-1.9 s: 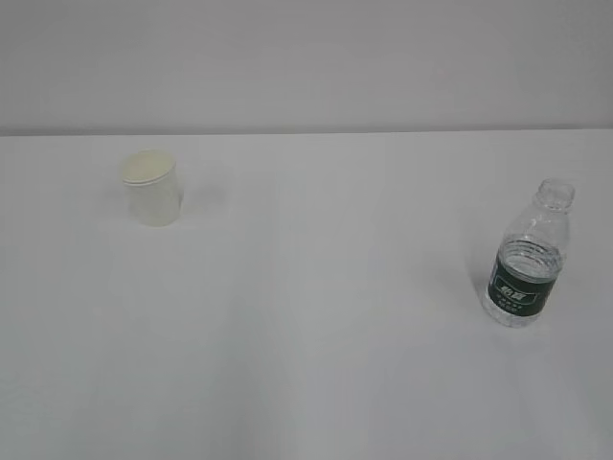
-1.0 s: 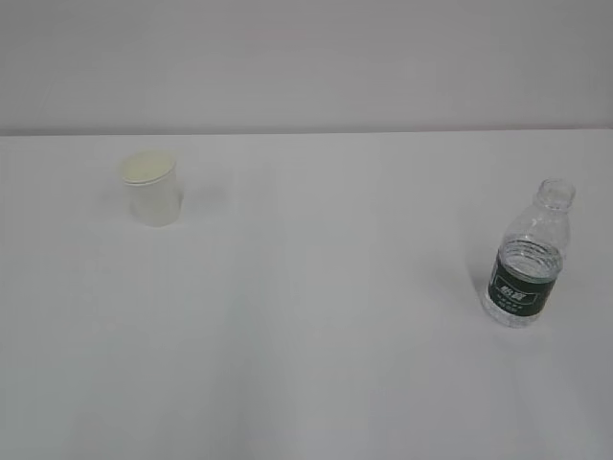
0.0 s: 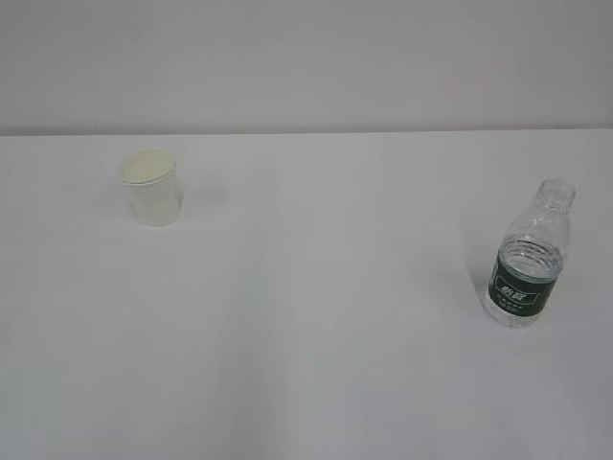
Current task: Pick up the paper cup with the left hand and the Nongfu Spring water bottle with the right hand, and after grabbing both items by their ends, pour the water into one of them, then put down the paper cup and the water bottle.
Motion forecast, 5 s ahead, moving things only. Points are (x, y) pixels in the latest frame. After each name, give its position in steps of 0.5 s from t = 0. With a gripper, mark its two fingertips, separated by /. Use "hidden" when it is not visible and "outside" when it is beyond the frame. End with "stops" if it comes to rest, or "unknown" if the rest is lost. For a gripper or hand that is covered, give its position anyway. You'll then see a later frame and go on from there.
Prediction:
robot's left gripper: outside outside outside outside outside outside outside/(30, 172) (59, 253)/(95, 259) (70, 265)/(104, 273) stops
robot's right gripper: outside outside outside outside outside outside (595, 245)/outside (555, 304)/(604, 296) (541, 325)/(599, 316) (518, 321)/(578, 316) (500, 289)/(556, 283)

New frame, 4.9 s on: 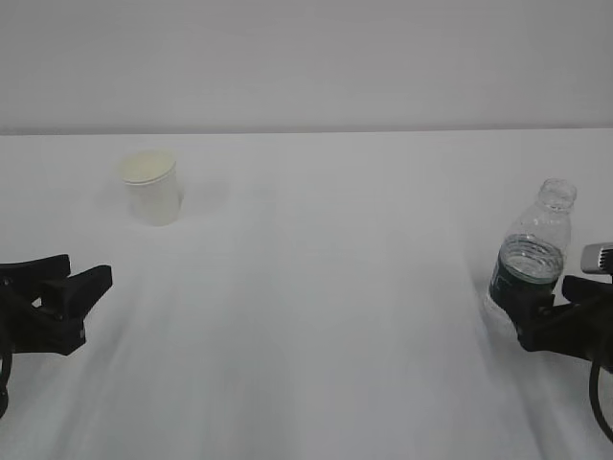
clear water bottle with green label: (529, 257) (529, 257) (530, 256) (532, 254) (533, 253) (532, 251) (532, 252) (541, 241) (557, 234) (565, 238) (567, 248)
robot's right gripper: (502, 292)/(559, 285) (490, 287)/(544, 285) (486, 274)/(538, 271) (486, 272)/(535, 269) (489, 271)/(532, 269) (491, 272)/(525, 269) (490, 273)/(524, 269) (497, 266)/(531, 259) (514, 259)/(551, 252) (518, 266)/(556, 258) (520, 278)/(558, 270)

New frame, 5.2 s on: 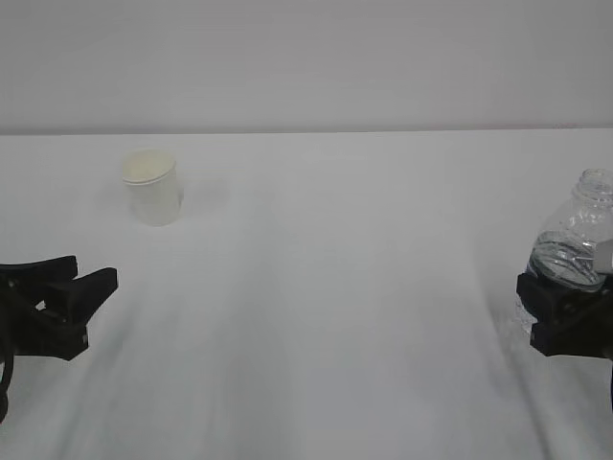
robot's left gripper: (78, 267)/(110, 276) (78, 267)/(110, 276) (72, 231)/(99, 233) (66, 224)/(122, 227) (103, 214)/(155, 217) (125, 216)/(173, 219) (136, 213)/(182, 215) (144, 202)/(188, 204) (143, 202)/(188, 202) (146, 194)/(191, 196) (141, 187)/(185, 188)

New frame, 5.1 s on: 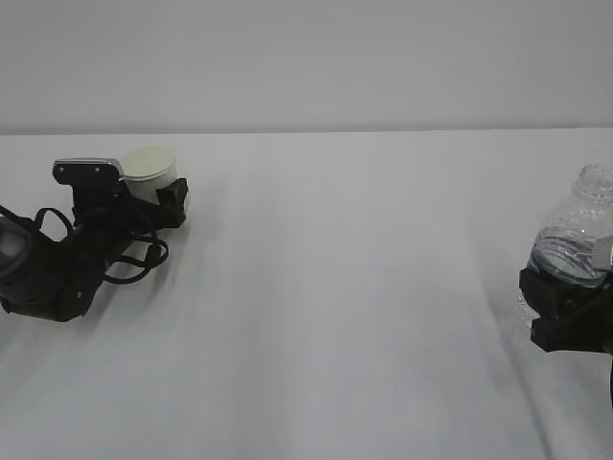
white paper cup: (153, 185) (153, 184) (152, 183) (151, 186) (162, 195) (234, 214) (289, 253) (341, 275) (368, 279) (389, 281) (426, 280)
clear water bottle with green label: (570, 250) (570, 250) (570, 250) (570, 250) (570, 250) (570, 247) (573, 231) (581, 218) (598, 195) (609, 179) (608, 181)
robot's left gripper: (140, 183)/(185, 184) (142, 177)/(186, 177) (149, 177)/(178, 177) (146, 184)/(174, 184) (166, 186)/(194, 194) (252, 211)/(273, 228) (311, 255)/(328, 278) (364, 269)/(382, 297) (387, 274)/(404, 303) (394, 267)/(410, 296) (446, 256)/(464, 291)
robot's right gripper: (525, 280)/(560, 271) (525, 280)/(560, 271) (525, 280)/(560, 271) (525, 280)/(560, 271) (525, 280)/(560, 271) (524, 279)/(560, 271) (518, 271)/(553, 264) (529, 244)/(565, 236) (552, 218)/(591, 209) (578, 197)/outside (578, 219)/outside

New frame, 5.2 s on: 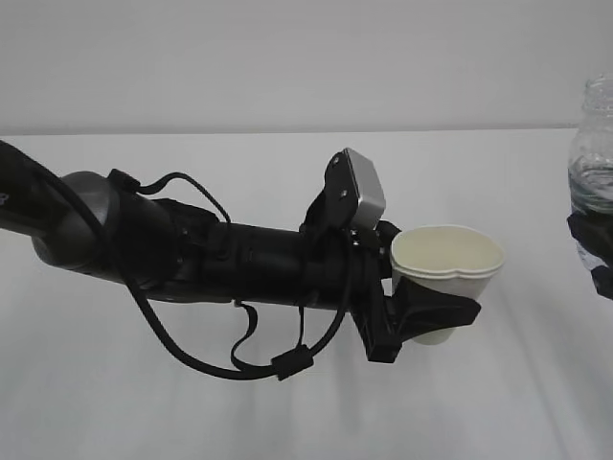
white paper cup: (443, 280) (445, 277) (447, 273) (460, 271) (481, 269) (495, 269) (498, 269) (505, 275) (509, 277) (499, 264) (500, 264)
clear water bottle with green label: (608, 182) hidden hidden hidden hidden (611, 192) (611, 192) (611, 194) (611, 203) stops
robot's left gripper: (454, 271)/(473, 308) (452, 272)/(472, 308) (453, 269)/(473, 305) (486, 284)/(506, 326) (505, 258)/(527, 299) (505, 260)/(527, 301) (510, 260)/(532, 302) (519, 266)/(541, 309) (520, 267)/(542, 311) (509, 254)/(534, 292) (511, 254)/(537, 293)
robot's right gripper: (577, 224)/outside outside outside outside outside outside outside stops

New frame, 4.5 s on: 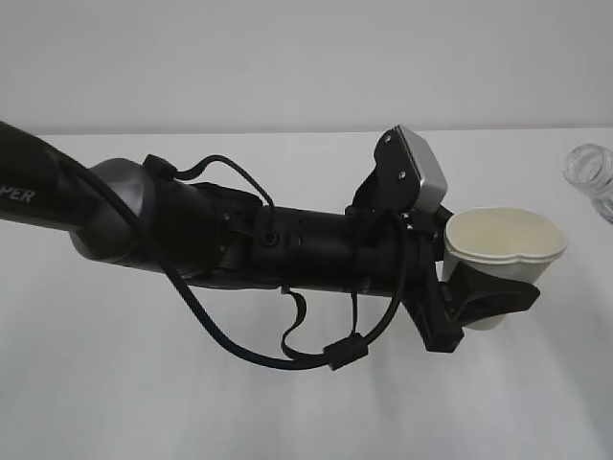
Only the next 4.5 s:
white paper cup: (499, 264) (500, 264) (502, 264) (504, 266) (506, 269) (511, 287) (515, 294) (518, 299) stops
robot's left gripper: (509, 254)/(534, 293) (511, 254)/(537, 293) (511, 254)/(537, 293) (511, 254)/(537, 293) (515, 259)/(541, 298) (524, 281)/(549, 319) (529, 283)/(554, 322) (533, 291)/(557, 332) stops

